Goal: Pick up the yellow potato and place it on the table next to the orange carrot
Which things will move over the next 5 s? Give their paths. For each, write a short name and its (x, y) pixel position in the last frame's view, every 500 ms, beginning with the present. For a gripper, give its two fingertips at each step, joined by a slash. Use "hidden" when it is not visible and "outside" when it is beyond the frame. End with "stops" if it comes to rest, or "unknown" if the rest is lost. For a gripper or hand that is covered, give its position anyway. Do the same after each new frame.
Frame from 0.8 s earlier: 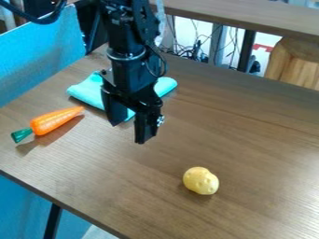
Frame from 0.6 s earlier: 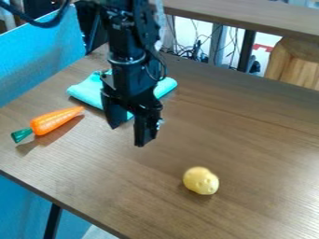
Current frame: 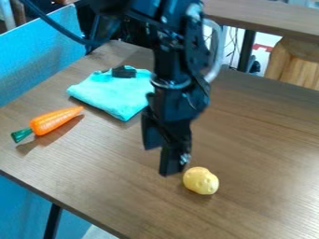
yellow potato: (201, 181) (201, 181) (201, 181) (201, 181) (175, 161) (144, 138) (109, 125) (68, 128) (63, 133) (66, 139) (68, 141)
black robot gripper: (152, 147)/(168, 174) (175, 158)/(185, 187) (182, 164)/(190, 192) (188, 169)/(195, 196) (164, 156)/(175, 179) (132, 137)/(149, 156) (97, 127)/(117, 143) (56, 133)/(76, 143) (50, 139)/(71, 148) (53, 145)/(75, 154) (53, 147)/(76, 157)

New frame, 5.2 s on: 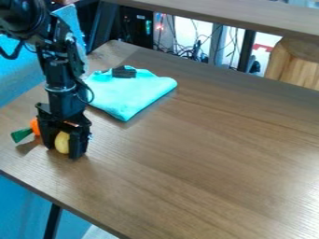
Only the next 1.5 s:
black robot gripper: (52, 147)/(76, 157) (59, 126)/(84, 139) (67, 115)/(94, 131) (115, 129)/(144, 147)

